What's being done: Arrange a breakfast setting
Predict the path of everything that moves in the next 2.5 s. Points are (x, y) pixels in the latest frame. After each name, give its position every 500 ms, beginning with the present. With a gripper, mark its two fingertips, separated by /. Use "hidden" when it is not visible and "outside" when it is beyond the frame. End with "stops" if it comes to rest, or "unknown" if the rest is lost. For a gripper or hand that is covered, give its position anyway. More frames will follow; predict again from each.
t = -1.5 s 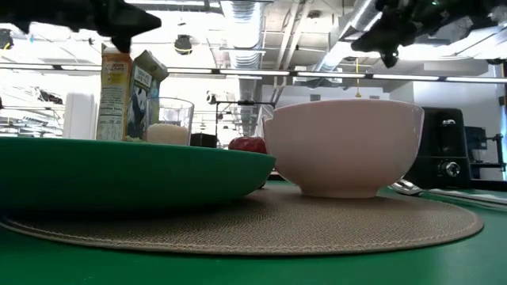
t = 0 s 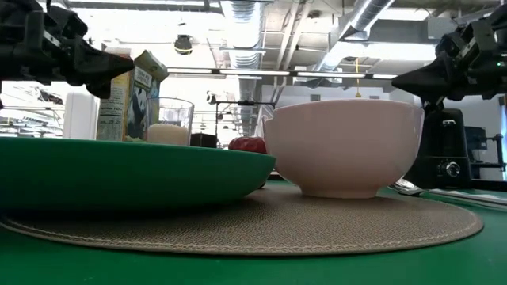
robot's left gripper: (134, 67)/(134, 67) (139, 75)/(139, 75) stops

